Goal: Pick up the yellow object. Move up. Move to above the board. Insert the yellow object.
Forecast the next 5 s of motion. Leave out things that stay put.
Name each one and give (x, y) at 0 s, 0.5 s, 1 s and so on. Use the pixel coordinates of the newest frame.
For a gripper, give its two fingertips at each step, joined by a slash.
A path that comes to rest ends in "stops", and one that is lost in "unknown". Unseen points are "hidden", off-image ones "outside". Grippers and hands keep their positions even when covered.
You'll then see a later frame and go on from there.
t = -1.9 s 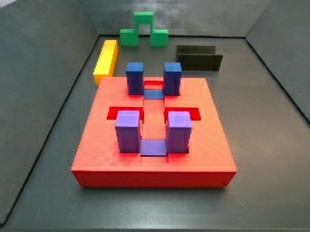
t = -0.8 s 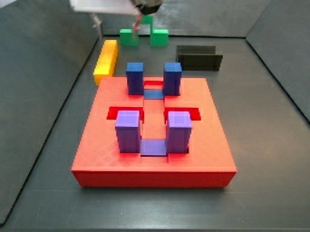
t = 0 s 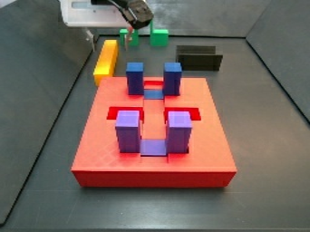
yellow bar: (107, 61) (107, 61) (107, 61) (107, 61) (102, 62) (100, 63) (100, 64) (100, 59) (99, 41) hidden hidden
gripper: (125, 49)/(95, 49) (119, 59)/(90, 58) (118, 60)/(90, 58) (117, 62)/(89, 61) (109, 63)/(96, 63) (109, 65)/(96, 64) (109, 66)/(96, 65) (110, 63)/(97, 63) (106, 34)/(91, 33) outside outside

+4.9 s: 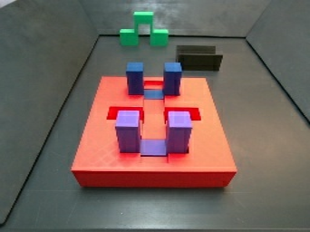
yellow bar: hidden hidden hidden hidden (188, 2) (192, 23) (185, 63) (177, 78) (174, 77) (170, 75) (159, 78)
gripper: outside outside outside outside outside (203, 18)/(174, 19) (196, 68)/(169, 67) (182, 76)/(158, 74) (180, 76)/(156, 74) (179, 75)/(155, 74) (171, 75)/(147, 74)

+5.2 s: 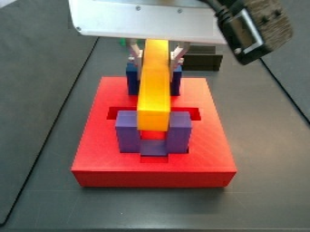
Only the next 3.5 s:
yellow bar: (155, 79) (151, 81) (153, 82) (157, 89) (157, 101) (155, 110) (155, 115) (155, 119)
gripper: (167, 77)/(143, 76) (162, 79)/(139, 77) (164, 78)/(141, 77) (167, 86)/(144, 85) (166, 95)/(144, 93) (163, 106)/(141, 104) (164, 111)/(143, 109) (163, 116)/(143, 114)

